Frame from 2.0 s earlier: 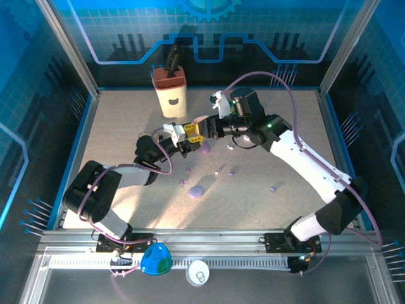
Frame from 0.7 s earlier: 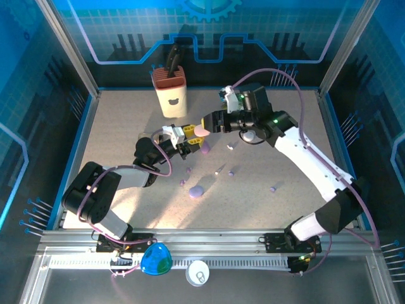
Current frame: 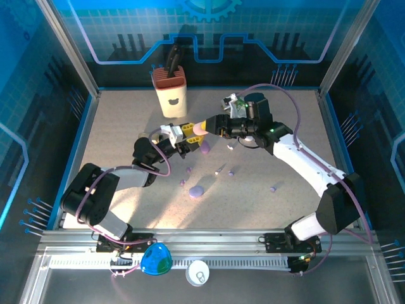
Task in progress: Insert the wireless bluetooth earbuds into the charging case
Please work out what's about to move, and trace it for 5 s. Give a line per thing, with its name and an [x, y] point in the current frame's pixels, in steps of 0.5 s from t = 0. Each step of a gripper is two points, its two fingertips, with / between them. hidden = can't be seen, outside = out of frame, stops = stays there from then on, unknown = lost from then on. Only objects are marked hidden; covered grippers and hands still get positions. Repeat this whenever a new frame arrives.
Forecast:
pink earbud charging case: [201, 129] [204, 130] [233, 141] [252, 150] [257, 152] [261, 155] [261, 155] [261, 155] [261, 155] hidden hidden
lavender earbud charging case: [196, 191] [196, 191] [196, 191] hidden hidden hidden hidden hidden hidden hidden [219, 158]
robot's left gripper: [199, 127]/[203, 135] [198, 125]/[205, 137] [195, 127]/[206, 146] [203, 142]/[212, 163] [205, 161]/[210, 183] [198, 177]/[202, 196] [196, 185]/[199, 197] [197, 187]/[199, 196] [201, 170]/[204, 178] [213, 156]/[215, 165] [219, 156]/[220, 166]
robot's right gripper: [202, 127]/[208, 129] [204, 127]/[206, 129] [238, 138]/[240, 141] [258, 153]/[261, 156] [260, 148]/[271, 157] [263, 147]/[277, 156] [263, 147]/[277, 156] [264, 145]/[278, 154] [264, 148]/[277, 156] [242, 152]/[253, 157] [222, 157]/[230, 161]

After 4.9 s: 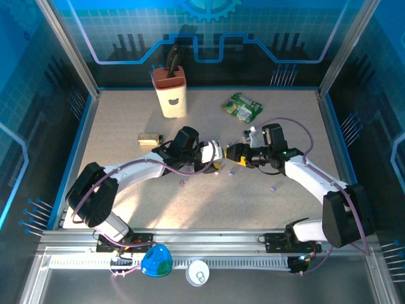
lavender earbud charging case: [218, 158] [220, 158] [220, 157] [224, 152] [227, 144] [229, 135] stops
robot's left gripper: [218, 156]/[220, 166] [220, 157]/[221, 166] [219, 156]/[220, 166] [217, 145]/[222, 165] [218, 129]/[225, 153] [221, 126]/[226, 150] [226, 130]/[228, 147] [229, 131]/[230, 144] [229, 131]/[230, 144] [230, 133]/[230, 143] [230, 135]/[230, 143]
robot's right gripper: [224, 155]/[233, 160] [218, 161]/[224, 164] [219, 161]/[221, 162] [226, 154]/[228, 155] [233, 145]/[233, 147] [236, 137]/[235, 139] [237, 135]/[236, 137] [234, 137]/[233, 139] [234, 137]/[233, 139] [234, 137]/[233, 139] [236, 134]/[234, 142]

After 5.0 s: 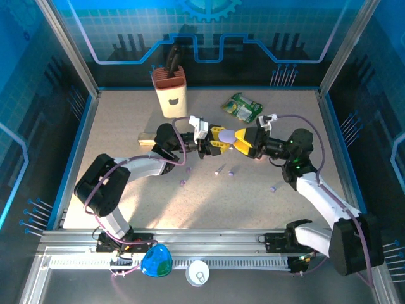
lavender earbud charging case: [228, 137] [224, 139] [222, 140] [221, 141] [219, 142] [215, 139] [210, 136] [207, 134] stops
robot's left gripper: [230, 135]/[230, 143] [225, 138]/[226, 146] [224, 141]/[224, 149] [221, 141]/[223, 148] [221, 145]/[222, 153] [220, 142]/[221, 150] [211, 137]/[213, 145] [208, 137]/[211, 144] stops
robot's right gripper: [236, 134]/[234, 142] [241, 140]/[250, 132] [226, 148]/[237, 131] [224, 144]/[235, 127] [221, 135]/[233, 120] [234, 134]/[244, 119] [248, 140]/[261, 139] [261, 167]/[275, 175] [262, 174]/[277, 182] [261, 178]/[275, 186] [258, 182]/[273, 190]

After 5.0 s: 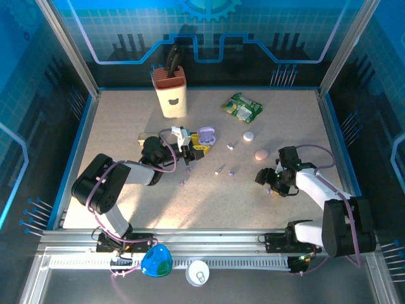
lavender earbud charging case: [206, 136] [204, 136] [201, 134] [201, 134] [201, 134] [201, 134] [201, 135] [201, 138] [202, 144] [200, 141] [196, 136]
lavender earbud: [268, 191] [268, 192] [268, 192] [268, 193] [269, 193] [270, 194] [268, 190] hidden hidden hidden [203, 197]
robot's left gripper: [208, 139]/[210, 145] [206, 138]/[208, 145] [202, 136]/[204, 143] [202, 137]/[204, 143] [202, 137]/[204, 143] [202, 137]/[204, 144] [202, 137]/[204, 144] [202, 140]/[204, 146] [203, 146]/[205, 152] [205, 152]/[206, 159] [198, 141]/[201, 147]
robot's right gripper: [258, 182]/[272, 190] [260, 183]/[276, 189] [264, 185]/[276, 185] [265, 188]/[274, 188] [267, 190]/[273, 190] [268, 192]/[273, 192] [267, 190]/[271, 190] [245, 172]/[250, 171] [226, 160]/[230, 158] [212, 151]/[215, 149] [217, 158]/[223, 156]

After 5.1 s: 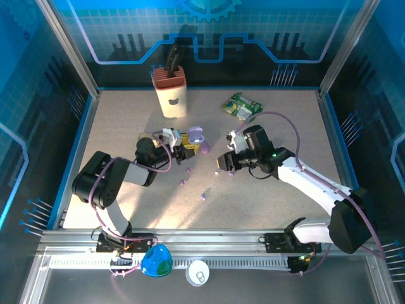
lavender earbud charging case: [196, 136] [185, 128] [174, 122] [173, 122] stops
lavender earbud: [203, 197] [203, 197] hidden hidden hidden hidden hidden hidden hidden [217, 193] [217, 193]
robot's left gripper: [196, 138]/[199, 144] [185, 130]/[190, 135] [174, 125]/[179, 129] [174, 125]/[179, 129] stops
robot's right gripper: [218, 162]/[225, 160] [214, 179]/[223, 177] [194, 200]/[206, 189] [205, 197]/[213, 188] [205, 196]/[215, 186] [201, 192]/[211, 185] [208, 194]/[217, 188] [212, 195]/[220, 190] [212, 197]/[222, 191] [215, 188]/[223, 186] [216, 190]/[221, 190]

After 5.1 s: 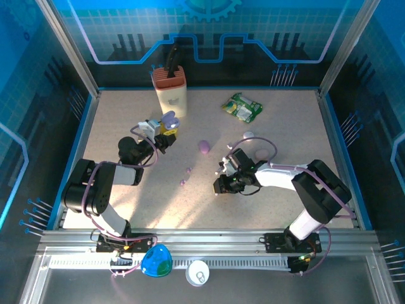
lavender earbud charging case: [170, 120] [171, 121] [187, 135] [199, 147] [200, 150] [201, 150] [201, 150] [196, 147] stops
lavender earbud: [216, 193] [216, 193] hidden hidden [205, 154] [202, 155] [202, 153] [199, 149] stops
robot's left gripper: [171, 123]/[176, 128] [172, 124]/[177, 128] [188, 134]/[192, 140] [201, 151]/[203, 158] [202, 152]/[203, 159] [202, 153]/[203, 160] [202, 153]/[203, 159] [197, 150]/[199, 156] stops
robot's right gripper: [215, 191]/[220, 191] [216, 190]/[219, 190] [223, 161]/[226, 159] [214, 145]/[215, 143] [206, 152]/[207, 150] [206, 153]/[207, 151] [205, 158]/[209, 150] [229, 153]/[238, 149] [225, 165]/[235, 165] [220, 170]/[230, 169] [215, 176]/[223, 173]

